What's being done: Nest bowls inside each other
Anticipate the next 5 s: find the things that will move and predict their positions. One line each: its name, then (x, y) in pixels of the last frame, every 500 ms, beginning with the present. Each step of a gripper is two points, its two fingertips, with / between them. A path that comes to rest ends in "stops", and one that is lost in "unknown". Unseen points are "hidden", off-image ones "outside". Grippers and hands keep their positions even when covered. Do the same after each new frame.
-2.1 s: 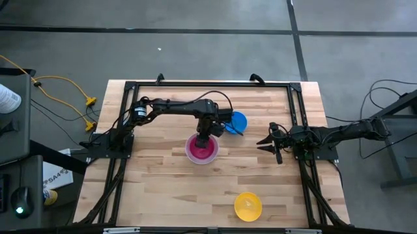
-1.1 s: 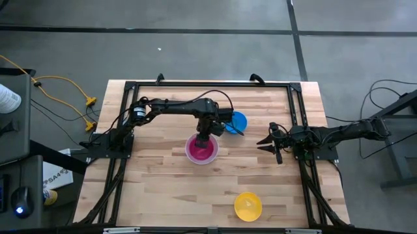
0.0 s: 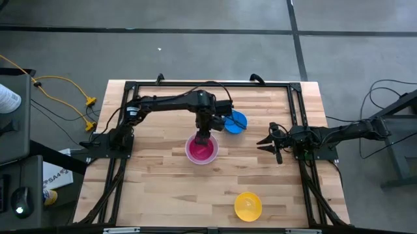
robot's left gripper: (207, 133)/(206, 138) (207, 138)/(205, 144) (199, 151)/(197, 157) (187, 161)/(185, 167) (177, 169)/(174, 175) (172, 169)/(169, 175) (167, 166)/(164, 172) (164, 166)/(161, 171) stops

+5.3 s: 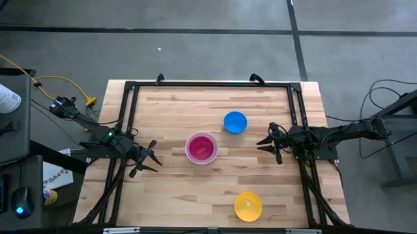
robot's right gripper: (257, 148)/(256, 145) (256, 145)/(256, 141) (256, 147)/(256, 144) (255, 144)/(255, 141) (247, 138)/(247, 134) (233, 138)/(233, 135) (232, 128)/(232, 124) (233, 130)/(233, 127) stops

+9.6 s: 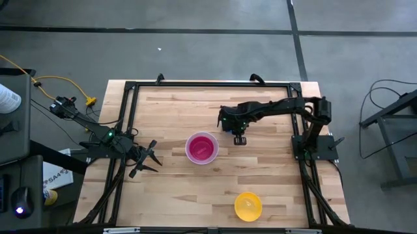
small blue bowl: (233, 122) (228, 121) (223, 120) (220, 126) (214, 135) (208, 138) (201, 138) (194, 136) (194, 139) (197, 144) (199, 145)
robot's right gripper: (234, 132)/(234, 132) (230, 130)/(230, 130) (224, 131)/(224, 131) (221, 138)/(221, 138) (217, 146)/(217, 146) (211, 149)/(211, 149) (204, 150)/(204, 150) (198, 145)/(198, 145) (198, 152)/(198, 152) (203, 155)/(203, 155) (203, 155)/(203, 155)

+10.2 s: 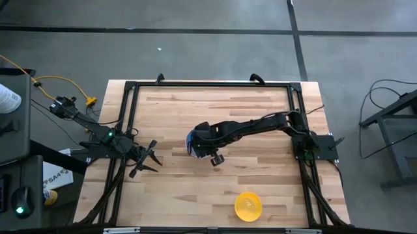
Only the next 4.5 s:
robot's right gripper: (204, 149)/(203, 147) (206, 155)/(206, 154) (215, 162)/(215, 161) (223, 169)/(223, 168) (235, 174)/(236, 173) (246, 185)/(247, 184) (255, 196)/(255, 195) (247, 195)/(247, 194) (248, 193)/(248, 192) (252, 195)/(252, 194)

